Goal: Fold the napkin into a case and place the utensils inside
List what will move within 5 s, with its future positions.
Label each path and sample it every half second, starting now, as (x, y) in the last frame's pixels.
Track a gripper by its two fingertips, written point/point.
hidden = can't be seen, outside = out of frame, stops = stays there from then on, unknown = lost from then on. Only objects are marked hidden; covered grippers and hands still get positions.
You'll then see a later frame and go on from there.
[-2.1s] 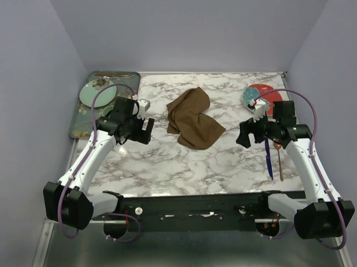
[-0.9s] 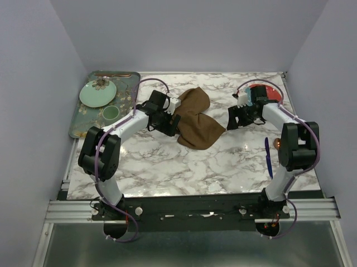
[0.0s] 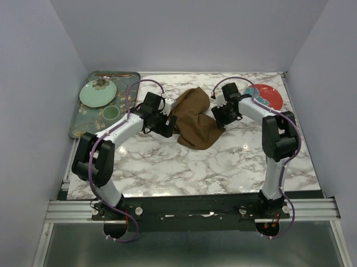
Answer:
brown cloth napkin: (193, 118) (193, 118) (193, 118) (193, 117) (199, 111) (197, 99) (197, 94) (199, 93) (200, 94) (203, 92) (203, 87)
robot's left gripper: (159, 128)/(171, 135) (158, 129)/(171, 135) (156, 127)/(169, 133) (155, 132)/(167, 140) (160, 131)/(172, 143) (185, 128)/(197, 141) (198, 125)/(212, 136) (180, 113)/(195, 122) (184, 112)/(195, 123) (192, 108)/(198, 115) (179, 94)/(179, 94)
robot's right gripper: (218, 128)/(225, 125) (220, 131)/(227, 128) (222, 130)/(223, 130) (217, 117)/(217, 117) (212, 75)/(212, 75) (199, 42)/(199, 42) (200, 41)/(200, 41) (199, 45)/(199, 45) (199, 46)/(199, 46) (203, 43)/(203, 43) (238, 36)/(238, 36)

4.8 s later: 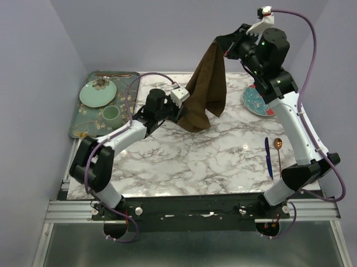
brown cloth napkin: (205, 91) (200, 81) (195, 72) (192, 62) (189, 92) (188, 124) (191, 130) (190, 131) (191, 133) (192, 136) (193, 137)
robot's left gripper: (187, 111)/(187, 111) (160, 94)/(160, 94) (152, 78)/(152, 78) (146, 24)/(146, 24) (163, 124)/(163, 124) (158, 144)/(163, 159) (149, 149)/(155, 155) (152, 158)/(155, 162) (151, 169)/(152, 172) (150, 106)/(163, 118) (151, 84)/(160, 88)
robot's right gripper: (218, 38)/(218, 38) (255, 44)/(255, 44) (246, 47)/(246, 47) (245, 13)/(245, 13) (236, 103)/(236, 103) (230, 137)/(244, 129) (226, 140)/(234, 135) (232, 156)/(237, 151) (237, 169)/(241, 164) (234, 113)/(246, 105) (232, 92)/(244, 88)

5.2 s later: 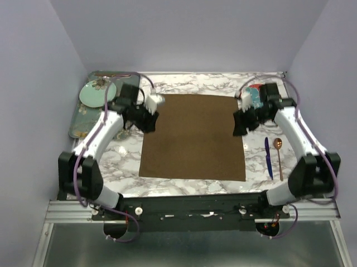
robot's left gripper: (151, 125)/(155, 129) (147, 171)/(147, 172) (144, 173)/(144, 174) (142, 174)/(142, 174) (157, 130)/(162, 140) (150, 87)/(159, 88) (147, 90)/(156, 90) (145, 93)/(154, 93) (146, 97)/(155, 97) (150, 97)/(155, 97) (153, 99)/(153, 99)
robot's right gripper: (233, 136)/(240, 130) (238, 177)/(239, 173) (240, 176)/(241, 173) (241, 175)/(242, 172) (225, 137)/(230, 129) (235, 88)/(242, 86) (231, 96)/(239, 95) (230, 101)/(239, 100) (231, 100)/(237, 100) (231, 100)/(235, 99) (232, 101)/(232, 101)

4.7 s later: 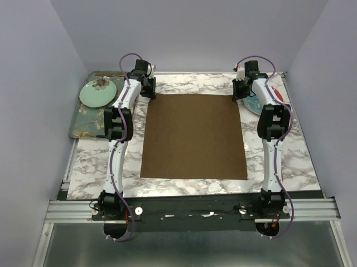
brown cloth napkin: (194, 137) (194, 137) (194, 139) (195, 149) (195, 148) (194, 145) (195, 147) stops
robot's left gripper: (151, 97)/(154, 97) (152, 100)/(152, 100) (150, 98)/(150, 98) (149, 133)/(149, 133) (151, 131)/(151, 131) (149, 126)/(149, 126) (148, 149)/(148, 149) (149, 147)/(149, 147) (149, 148)/(151, 150) (147, 137)/(154, 144) (150, 143)/(155, 149)
robot's right gripper: (232, 100)/(233, 100) (231, 99)/(231, 99) (235, 97)/(235, 97) (241, 130)/(241, 130) (238, 127)/(238, 127) (241, 125)/(241, 125) (239, 147)/(239, 147) (240, 145)/(240, 145) (240, 151)/(244, 148) (235, 138)/(242, 133) (235, 148)/(240, 145)

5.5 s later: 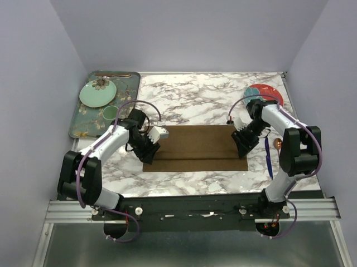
robot's left gripper: (149, 158)/(152, 164) (143, 167)/(145, 175) (145, 162)/(148, 169) (145, 163)/(147, 168) (149, 153)/(151, 159) (149, 156)/(152, 162) (150, 156)/(152, 163) (150, 156)/(152, 163) (149, 157)/(152, 164) (148, 140)/(158, 154) (172, 99)/(185, 108)
robot's right gripper: (240, 158)/(244, 155) (245, 166)/(249, 162) (245, 164)/(249, 160) (245, 163)/(248, 161) (245, 158)/(248, 155) (244, 167)/(248, 165) (244, 167)/(248, 166) (247, 165)/(247, 165) (248, 166)/(248, 166) (242, 159)/(252, 155) (226, 99)/(238, 91)

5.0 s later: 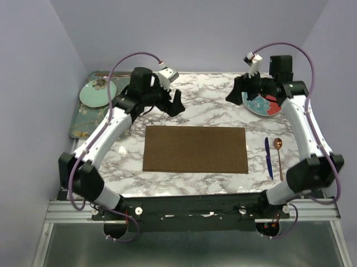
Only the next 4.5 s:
robot's left gripper: (173, 99)/(185, 108) (193, 124)/(201, 121) (190, 130)/(196, 123) (173, 130)/(178, 123) (162, 131)/(167, 125) stops
robot's right gripper: (226, 99)/(238, 91) (199, 117)/(205, 122) (197, 124)/(203, 132) (200, 125)/(206, 133) (202, 125)/(208, 133) (187, 120)/(193, 127) (179, 120)/(184, 129) (196, 120)/(200, 129) (215, 119)/(218, 129) (221, 120)/(224, 130)

